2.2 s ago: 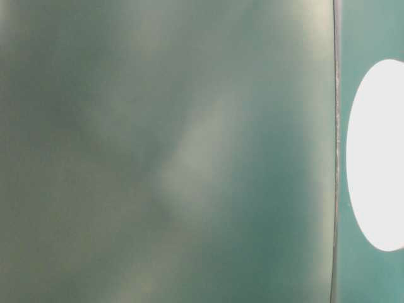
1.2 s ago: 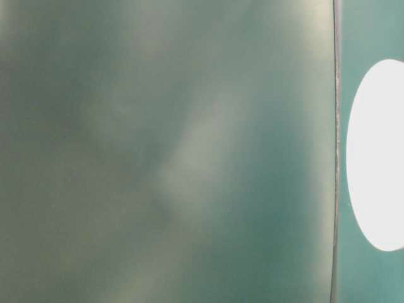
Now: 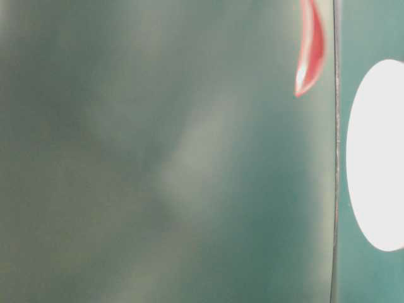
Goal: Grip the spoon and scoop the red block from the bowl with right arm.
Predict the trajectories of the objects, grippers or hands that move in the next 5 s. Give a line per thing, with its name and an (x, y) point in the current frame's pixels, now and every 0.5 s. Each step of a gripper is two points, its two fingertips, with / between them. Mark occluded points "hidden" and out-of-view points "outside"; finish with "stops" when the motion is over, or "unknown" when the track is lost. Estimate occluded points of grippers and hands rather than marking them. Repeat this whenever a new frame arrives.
red plastic spoon: (311, 39) (308, 53) (305, 67) (311, 72) (344, 67) (358, 70) (363, 73) (367, 85) (367, 122) (363, 152) (361, 150)
black robot gripper: outside outside outside (277, 56)/(283, 51) (316, 58)/(319, 54) (335, 65)/(338, 61) (345, 69)/(347, 65) (353, 83)/(355, 79) (348, 117)/(351, 113) (341, 143)/(344, 139) (337, 139)/(339, 135)

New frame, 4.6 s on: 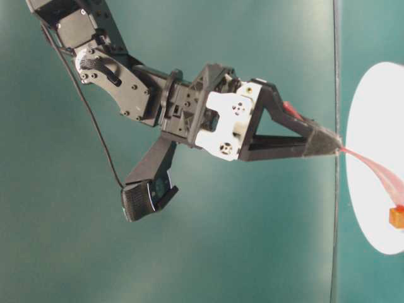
red plastic spoon: (362, 158) (360, 147) (355, 130) (347, 105) (345, 84) (356, 72) (366, 81) (371, 132) (366, 147) (363, 156) (357, 150)
small red-orange block: (399, 218) (400, 220) (400, 221) hidden hidden hidden hidden (403, 192) (398, 208) (391, 214) (380, 207)
black robot gripper: (340, 149)/(342, 145) (336, 136)/(339, 132) (328, 118)/(331, 114) (314, 93)/(318, 89) (313, 75)/(317, 71) (337, 70)/(340, 66) (355, 81)/(357, 76) (356, 127)/(357, 124) (346, 139)/(348, 135) (339, 144)/(341, 140) (336, 135)/(339, 131)

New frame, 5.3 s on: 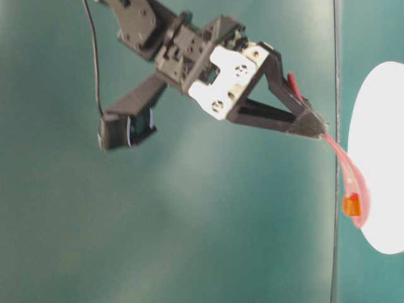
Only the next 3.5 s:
red plastic spoon: (341, 155) (343, 120) (344, 109) (284, 114) (229, 107) (224, 105) stops
small red-orange block: (352, 206) (349, 167) (350, 159) (286, 166) (227, 160) (223, 157) stops
black robot gripper: (323, 134)/(326, 130) (328, 97)/(332, 92) (330, 83)/(334, 79) (267, 87)/(274, 83) (212, 79)/(220, 75) (208, 77)/(216, 73) stops

